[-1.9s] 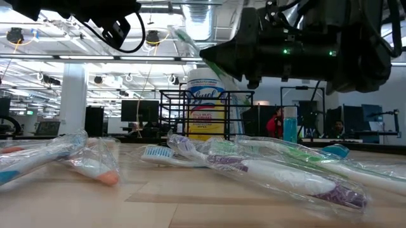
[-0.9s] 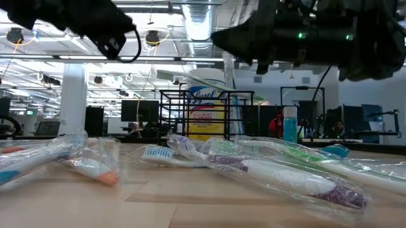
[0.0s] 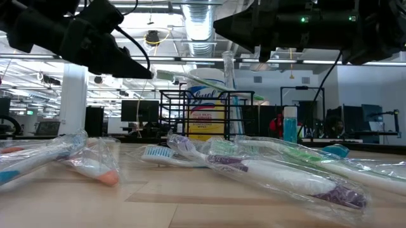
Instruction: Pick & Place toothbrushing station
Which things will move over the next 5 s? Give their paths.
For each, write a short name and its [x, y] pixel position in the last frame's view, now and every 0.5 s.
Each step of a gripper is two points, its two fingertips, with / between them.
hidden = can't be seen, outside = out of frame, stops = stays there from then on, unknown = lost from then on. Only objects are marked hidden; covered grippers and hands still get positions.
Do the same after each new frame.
wrapped green and white toothbrush: [209, 84] [209, 84] [209, 84] [204, 75] [207, 65] [216, 66] [221, 70] [230, 85] [233, 89] stops
robot's left gripper: [153, 75]/[150, 73] [156, 75]/[154, 73] [155, 74]/[155, 74] [154, 55]/[154, 55] [166, 27]/[166, 27] [182, 25]/[182, 25] [187, 13]/[187, 13] [194, 28]/[194, 27] [173, 28]/[173, 26] [166, 30]/[165, 28] [166, 30]/[165, 28]
robot's right gripper: [214, 26]/[215, 30] [214, 26]/[215, 30] [214, 26]/[215, 30] [213, 30]/[215, 33] [213, 30]/[215, 34] [213, 29]/[215, 32] [215, 20]/[217, 23] [221, 24]/[223, 27] [254, 36]/[257, 39] [275, 69]/[278, 72] [286, 89]/[291, 92]

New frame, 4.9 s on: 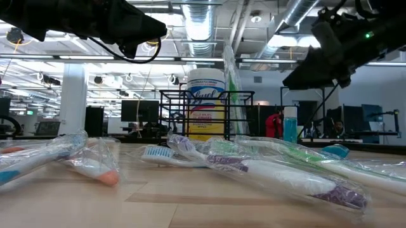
small teal mouthwash bottle: [290, 125] [290, 125] [290, 125] [289, 125] [282, 111] [270, 68] [257, 29] [241, 13] [230, 10] [226, 8] [225, 9]
robot's left gripper: [166, 30]/[165, 28] [166, 30]/[165, 28] [166, 30]/[165, 28] [166, 31]/[165, 28] [166, 31]/[165, 28] [166, 29]/[165, 26] [172, 6]/[170, 2] [206, 16]/[205, 10] [210, 18]/[210, 2] [214, 13]/outside [231, 20]/outside
robot's right gripper: [283, 84]/[288, 88] [287, 101]/[293, 103] [285, 113]/[291, 114] [284, 114]/[287, 114] [279, 103]/[281, 104] [272, 38]/[273, 42] outside/[265, 1] outside outside stops

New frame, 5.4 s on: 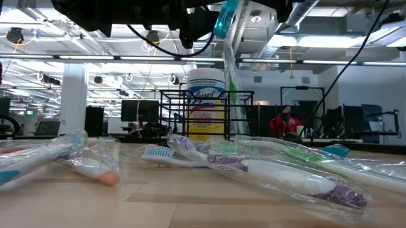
small teal mouthwash bottle: [226, 13] [225, 18] [219, 22] [214, 26] [206, 28] [179, 31] [162, 118] [162, 149] stops
wrapped purple and white toothbrush: [270, 172] [270, 172] [270, 172] [270, 172] [270, 172] [270, 172] [280, 175] [294, 179] [296, 179] [296, 179] [281, 184]
robot's left gripper: [234, 17]/outside [236, 10]/outside [236, 22]/[237, 7] [237, 19]/[237, 6] [232, 21]/[232, 9] [200, 24]/[197, 12] [198, 36]/[197, 28] [181, 60]/[179, 58] [175, 71]/[170, 68] [186, 110]/[179, 115] [192, 135]/[183, 146]
robot's right gripper: outside outside outside/[221, 0] outside/[222, 2] outside/[222, 7] outside/[223, 6] outside/[224, 5] [226, 1]/[226, 8] stops

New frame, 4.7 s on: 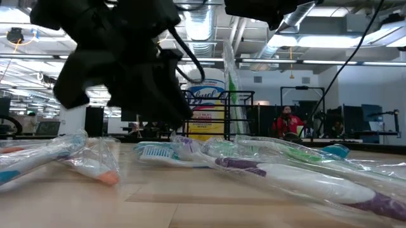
small teal mouthwash bottle: [163, 151] [164, 151] [164, 151] [163, 151] [163, 151] [164, 151] [164, 151] [166, 149] [173, 146] [179, 126] [181, 83]
wrapped purple and white toothbrush: [296, 179] [271, 187] [260, 185] [249, 183] [250, 182] [263, 184] stops
robot's left gripper: [191, 119]/[183, 127] [195, 132]/[187, 142] [197, 134]/[188, 143] [192, 135]/[182, 145] [186, 134]/[176, 144] [162, 124]/[151, 132] [152, 137]/[142, 145] [151, 148]/[140, 156] [155, 153]/[148, 159] [151, 155]/[146, 159] [151, 132]/[146, 135]

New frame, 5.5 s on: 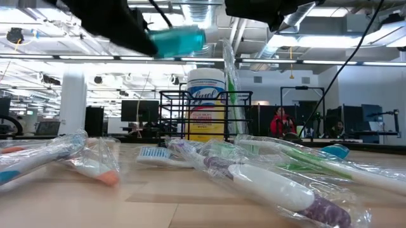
small teal mouthwash bottle: [183, 41] [188, 24] [192, 7] [194, 0] [195, 0] [195, 0] [195, 0] [198, 0] [205, 12] [209, 35] [213, 54]
robot's left gripper: [161, 56]/[158, 53] [167, 34]/[165, 31] [177, 17]/[175, 14] [184, 11]/[182, 8] [186, 3]/outside [186, 2]/outside [187, 3]/outside [185, 11]/[182, 5] [168, 24]/[165, 18] stops
robot's right gripper: [226, 2]/[226, 10] outside outside outside outside outside outside outside outside [220, 14]/[220, 20] [222, 34]/[223, 39]

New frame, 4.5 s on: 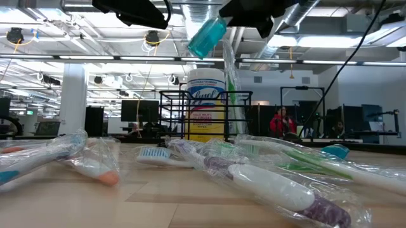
small teal mouthwash bottle: [209, 35] [213, 54] [206, 89] [202, 99] [199, 109] [196, 118] stops
robot's right gripper: [220, 14]/[220, 20] [222, 34]/[223, 39] [209, 70]/[210, 73] [202, 81]/[203, 84] [203, 87]/[205, 89] [202, 86]/[205, 90] [204, 84]/[205, 86] [231, 74]/[231, 77] [296, 98]/[293, 99] [318, 112]/[315, 111] [343, 122]/[341, 122]

